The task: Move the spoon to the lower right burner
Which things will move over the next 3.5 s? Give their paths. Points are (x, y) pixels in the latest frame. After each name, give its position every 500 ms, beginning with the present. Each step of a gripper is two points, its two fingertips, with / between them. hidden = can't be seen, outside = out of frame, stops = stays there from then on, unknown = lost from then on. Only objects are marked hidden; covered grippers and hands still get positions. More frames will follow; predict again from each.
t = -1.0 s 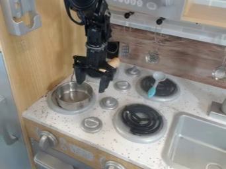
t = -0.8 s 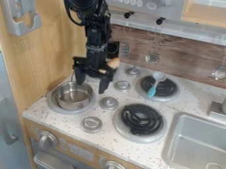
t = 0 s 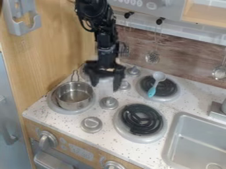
grey spoon with teal handle: (156, 83) (156, 83) (156, 83) (156, 84) (155, 86) (151, 93) (146, 99) (143, 104)
black robot gripper: (94, 86)/(115, 91) (125, 91)/(147, 96) (143, 93)/(163, 98) (145, 96)/(165, 101) (143, 99)/(160, 103) (138, 106)/(152, 110) (133, 113)/(145, 117) (129, 118)/(139, 122)

